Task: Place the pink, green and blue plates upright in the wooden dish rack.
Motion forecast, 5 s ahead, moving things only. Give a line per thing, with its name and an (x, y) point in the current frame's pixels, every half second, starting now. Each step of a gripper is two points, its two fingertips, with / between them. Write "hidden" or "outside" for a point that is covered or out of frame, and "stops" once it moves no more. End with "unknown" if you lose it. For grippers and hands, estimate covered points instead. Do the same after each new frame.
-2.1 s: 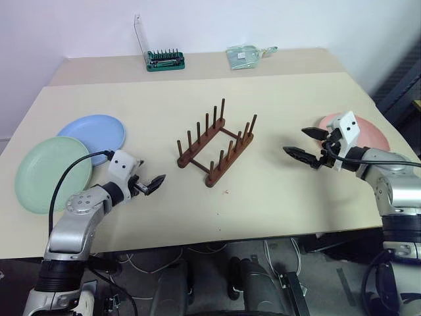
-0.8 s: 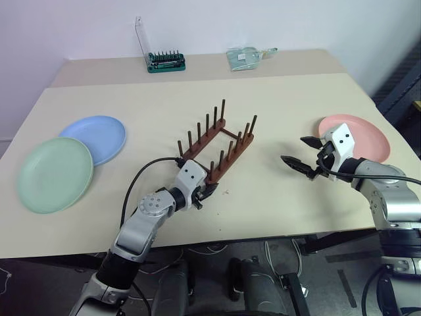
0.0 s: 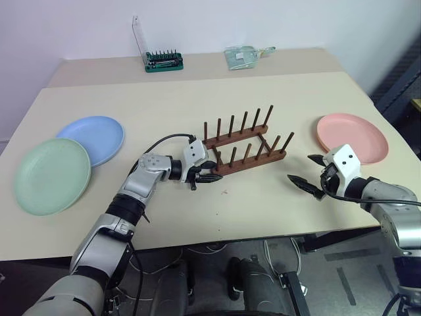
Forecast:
wooden dish rack: (245, 144) (239, 144) (245, 140) (240, 132) stops
pink plate: (353, 138) (345, 136) (352, 141) (346, 138) (349, 138) (355, 137) (309, 36) (282, 75) (283, 99) (278, 103) (282, 104)
left gripper: (223, 177)/(216, 164) (199, 186)/(196, 177) (223, 176)/(220, 171) (213, 159)/(210, 156) (232, 176)/(230, 172) (230, 178)/(228, 173) (231, 176)/(229, 172) (230, 175)/(228, 171) (227, 167)/(223, 162) (189, 138)/(177, 127) (32, 153)/(20, 145)
right gripper: (287, 175)/(307, 156) (285, 174)/(287, 171) (268, 160)/(271, 157) (266, 154)/(268, 151) (311, 156)/(325, 145) (326, 153)/(330, 146) (307, 38)/(310, 36) (286, 63)/(289, 61) (289, 63)/(295, 59) (282, 52)/(299, 39) (191, 136)/(197, 109)

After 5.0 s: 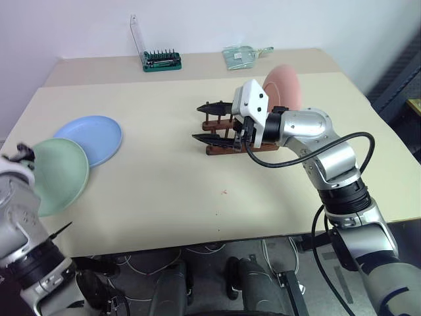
green plate: (51, 177) (37, 173) (39, 172) (43, 174) (49, 163) (82, 122) (161, 66) (181, 67) (206, 58) (239, 30) (250, 76)
left gripper: (32, 153)/(20, 145) (46, 185)/(43, 192) (43, 177)/(38, 180) (15, 196)/(8, 197) (41, 191)/(38, 194) (52, 147)/(49, 149) (118, 70)/(115, 74) (122, 45)/(118, 52) (129, 43)/(120, 50) (156, 125)/(134, 117) (203, 161)/(188, 144)
right gripper: (191, 136)/(197, 109) (189, 140)/(193, 115) (190, 144)/(195, 119) (189, 145)/(194, 121) (189, 146)/(193, 121) (189, 145)/(194, 115) (188, 128)/(191, 92) (194, 119)/(194, 100) (205, 97)/(206, 91) (234, 43)/(246, 38) (247, 62)/(251, 60)

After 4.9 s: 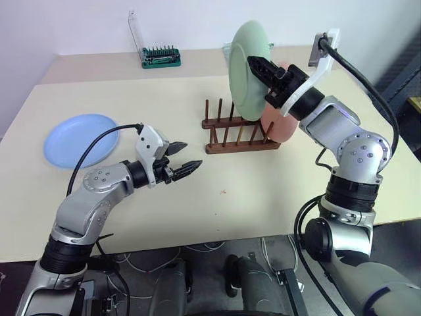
green plate: (250, 70) (251, 99) (250, 103) stops
blue plate: (81, 141) (81, 141) (79, 141) (81, 141) (93, 133) (132, 105) (171, 78) (190, 57) (183, 44) (176, 32) (215, 68)
left gripper: (203, 161)/(187, 144) (207, 163)/(191, 145) (206, 160)/(190, 143) (133, 143)/(115, 140) (64, 141)/(56, 151) (99, 109)/(94, 117) (135, 78)/(131, 82) (140, 64)/(133, 68) (104, 69)/(88, 78) (68, 75)/(43, 88) (156, 135)/(135, 127)
right gripper: (247, 59)/(251, 57) (248, 74)/(251, 72) (249, 64)/(272, 54) (219, 76)/(242, 46) (184, 103)/(198, 65) (185, 112)/(194, 74) (186, 122)/(189, 84) (186, 117)/(189, 86) (181, 92)/(190, 73) (176, 67)/(191, 60) (209, 70)/(214, 68)

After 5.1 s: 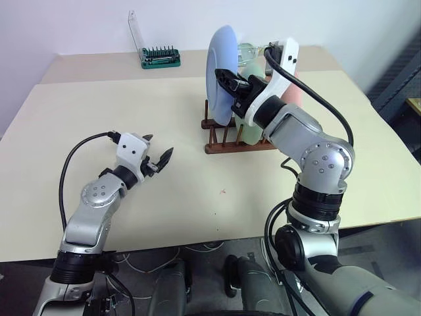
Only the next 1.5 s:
blue plate: (222, 76) (224, 93) (222, 106) (223, 106)
left gripper: (174, 147)/(153, 135) (184, 159)/(166, 145) (182, 161)/(164, 147) (172, 163)/(155, 149)
right gripper: (215, 71)/(218, 69) (216, 79)/(219, 77) (252, 86)/(265, 75) (309, 125)/(329, 107)

